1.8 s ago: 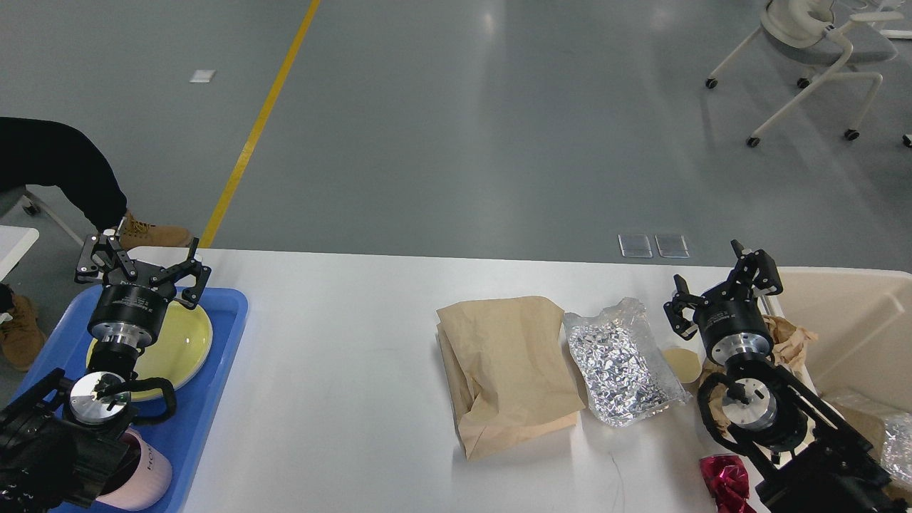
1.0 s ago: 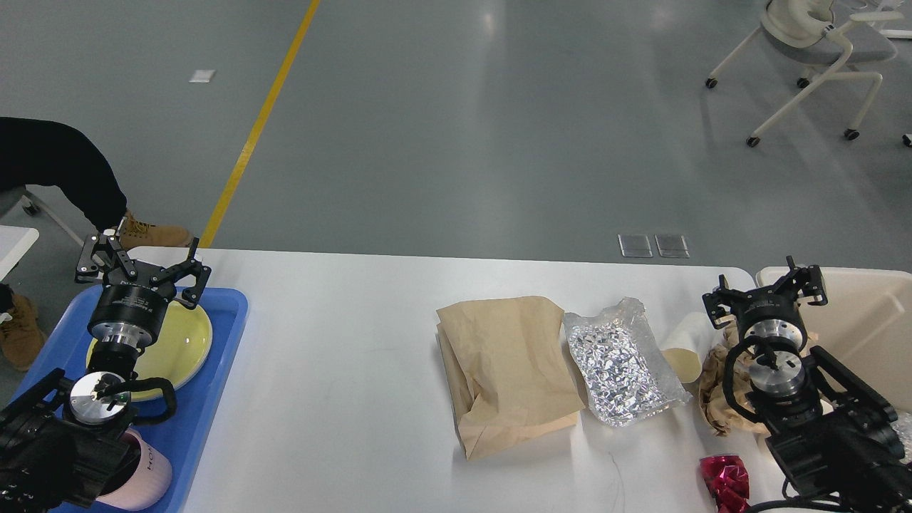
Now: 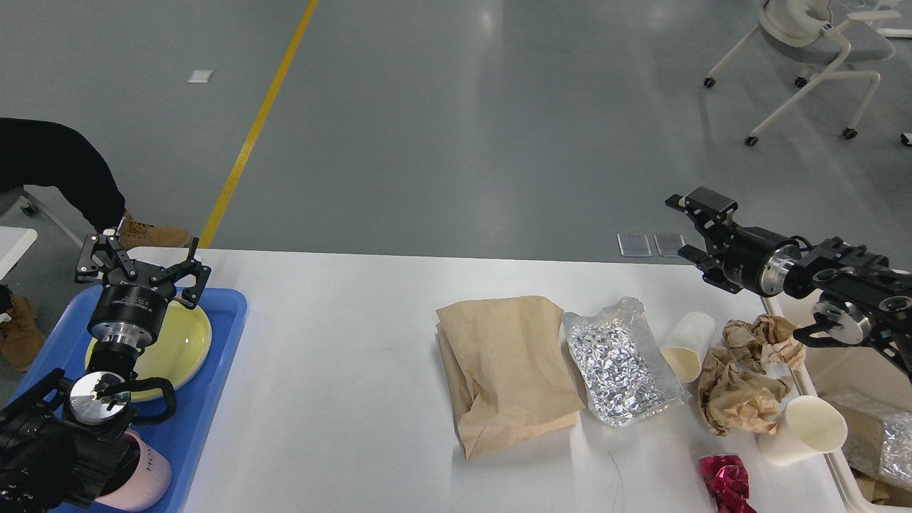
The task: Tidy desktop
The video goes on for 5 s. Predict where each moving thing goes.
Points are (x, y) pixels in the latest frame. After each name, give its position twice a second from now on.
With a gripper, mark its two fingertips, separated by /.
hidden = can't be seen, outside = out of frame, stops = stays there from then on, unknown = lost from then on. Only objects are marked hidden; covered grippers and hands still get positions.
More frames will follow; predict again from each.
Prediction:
flat brown paper bag: (509, 373) (509, 373) (509, 373) (509, 373) (509, 373) (509, 373) (509, 373) (509, 373) (508, 373) (509, 350) (526, 286)
robot's right gripper: (671, 193)/(680, 240) (631, 269)/(673, 301) (608, 263)/(655, 292) (615, 285)/(671, 294) (594, 271)/(655, 269) (550, 286)/(612, 282) (529, 357)/(584, 356) (539, 366)/(565, 366) (542, 379)/(542, 379) (529, 364)/(529, 364) (538, 275)/(538, 275)

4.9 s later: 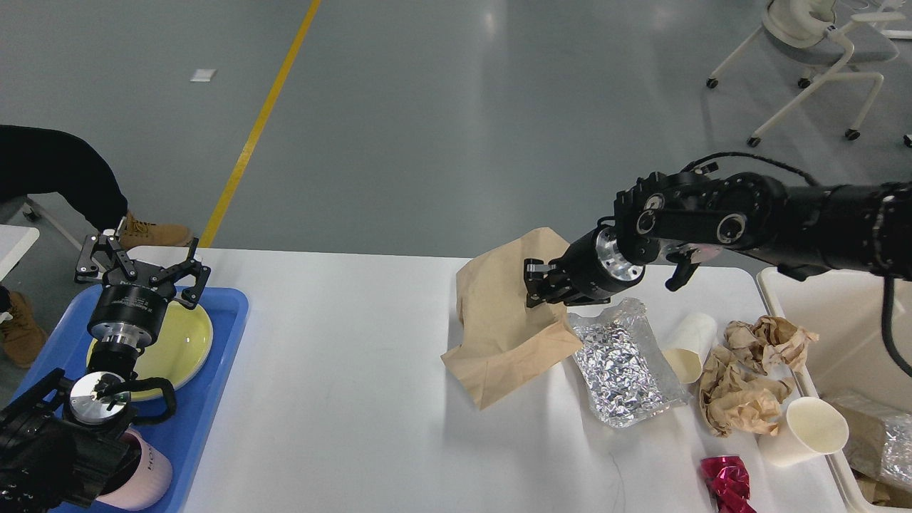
flat brown paper bag: (510, 318) (619, 208) (790, 187) (892, 355) (858, 433) stops
silver foil bag: (621, 365) (621, 365) (621, 365) (621, 365) (621, 365) (621, 365) (621, 365) (620, 365) (617, 365) (608, 362) (595, 316)
robot's right gripper: (528, 304)/(528, 304) (597, 147)/(597, 147) (850, 177)/(850, 177) outside (863, 232)/(909, 277) (694, 226)/(758, 232) (629, 266)/(694, 285) (629, 390)/(681, 427) (649, 417)/(664, 429) (649, 411)/(649, 411) (638, 382)/(638, 382)

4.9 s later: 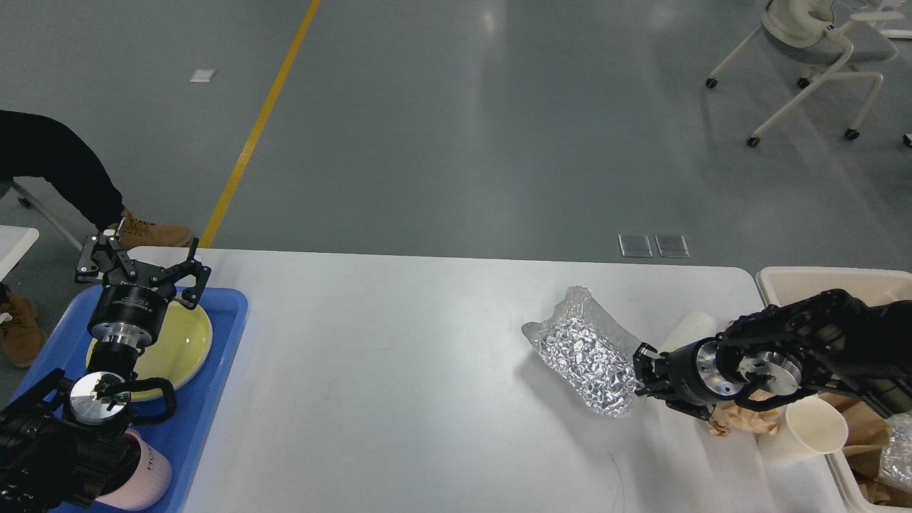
silver foil bag: (586, 352) (635, 167) (792, 177) (870, 277) (865, 353) (846, 385) stops
small white paper cup: (685, 346) (685, 346) (685, 346) (685, 346) (685, 346) (685, 346) (685, 346) (685, 346) (677, 349) (677, 279) (713, 203)
robot's right gripper: (638, 395)/(638, 395) (685, 206)/(685, 206) (832, 212)/(832, 212) outside (895, 316)/outside (681, 218)/(744, 233) (646, 269)/(704, 280) (659, 320)/(710, 335) (680, 348)/(680, 348) (683, 291)/(683, 291) (701, 189)/(701, 189)

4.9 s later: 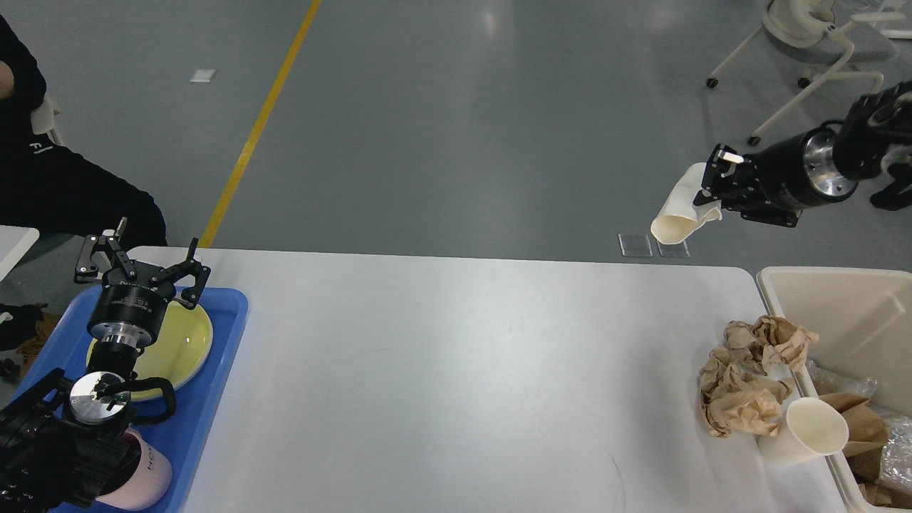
small white paper cup: (687, 204) (796, 215) (902, 342) hidden hidden hidden hidden hidden hidden hidden hidden
wide white paper cup: (804, 430) (804, 430) (804, 430) (804, 430) (804, 430) (804, 430) (804, 430) (804, 431) (811, 432) (816, 433) (823, 399)
robot's right gripper: (698, 209)/(698, 209) (797, 197)/(797, 197) outside (906, 324)/outside (815, 268)/(873, 311) (766, 270)/(827, 316) (825, 375)/(884, 430) (832, 431)/(872, 471) (835, 434)/(874, 473) (841, 448)/(841, 448) (837, 431)/(837, 431)

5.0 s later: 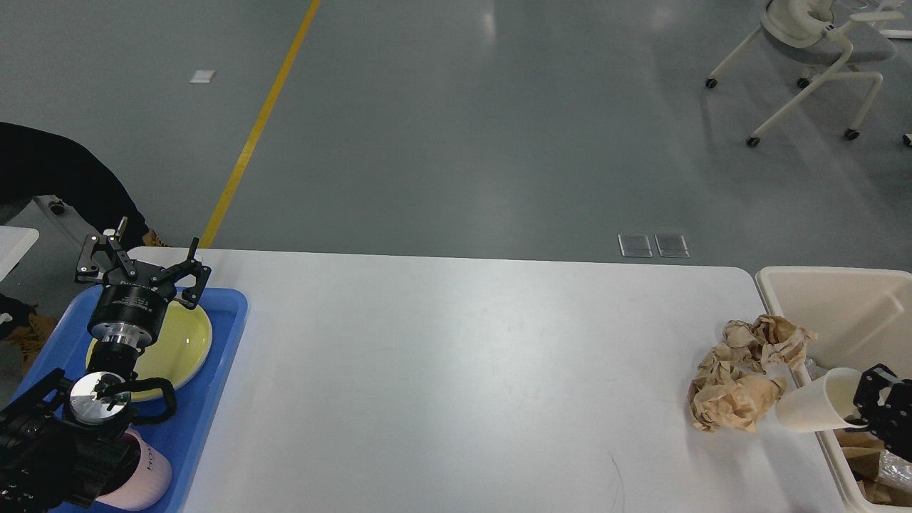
wide white paper cup: (822, 402) (856, 253) (908, 224) (849, 418) (838, 430) stops
large crumpled brown paper: (734, 390) (737, 390) (737, 390) (737, 390) (737, 390) (737, 390) (737, 390) (745, 405) (750, 412) (760, 349) (801, 153)
robot's right gripper: (836, 433)/(836, 433) (871, 266)/(871, 266) outside outside (808, 280)/(852, 326) (723, 270)/(792, 296) (707, 359)/(769, 389) (717, 385)/(775, 413) (747, 421)/(747, 421) (748, 360)/(748, 360) (786, 119)/(786, 119)

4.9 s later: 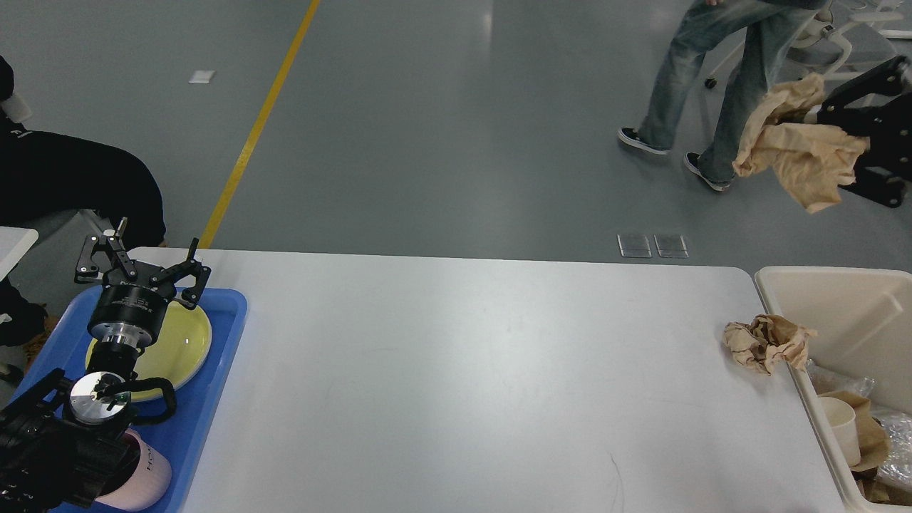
large crumpled brown paper: (799, 143) (815, 243) (831, 343) (842, 398) (842, 398) (842, 398) (842, 398) (842, 398) hidden hidden (842, 398)
small crumpled brown paper: (770, 345) (770, 345) (770, 345) (770, 345) (770, 345) (769, 345) (768, 345) (767, 345) (767, 346) (772, 346) (796, 329)
robot's right gripper: (776, 127)/(776, 127) outside (896, 313)/outside (764, 192)/(821, 223) (648, 249)/(719, 271) (718, 285)/(777, 309) (761, 336)/(815, 370) (763, 329)/(808, 369) (778, 339)/(800, 363) (779, 359)/(779, 359) (814, 307)/(814, 307)

